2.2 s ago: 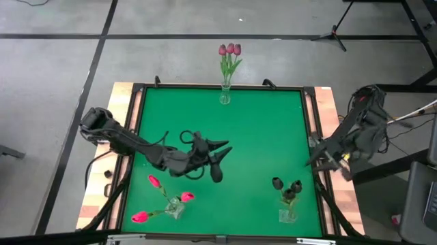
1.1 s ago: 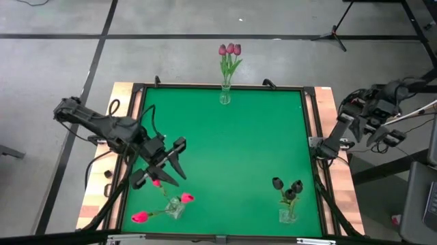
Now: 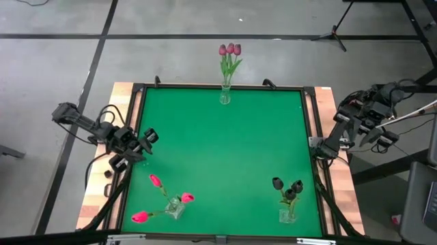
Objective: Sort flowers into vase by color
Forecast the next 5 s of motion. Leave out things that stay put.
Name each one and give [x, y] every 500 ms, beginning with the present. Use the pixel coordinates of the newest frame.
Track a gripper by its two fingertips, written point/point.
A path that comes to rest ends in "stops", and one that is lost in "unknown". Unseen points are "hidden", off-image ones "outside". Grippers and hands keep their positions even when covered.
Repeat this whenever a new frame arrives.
robot's left gripper: [151, 154]/[146, 159] [162, 147]/[158, 152] [170, 138]/[168, 143] [171, 137]/[170, 141] [163, 134]/[161, 138] [165, 137]/[163, 141] [167, 140]/[165, 144] stops
robot's right gripper: [358, 147]/[350, 143] [344, 172]/[337, 168] [329, 183]/[322, 179] [321, 189]/[314, 185] [327, 187]/[320, 184] [312, 192]/[306, 188] [302, 191]/[298, 186] stops

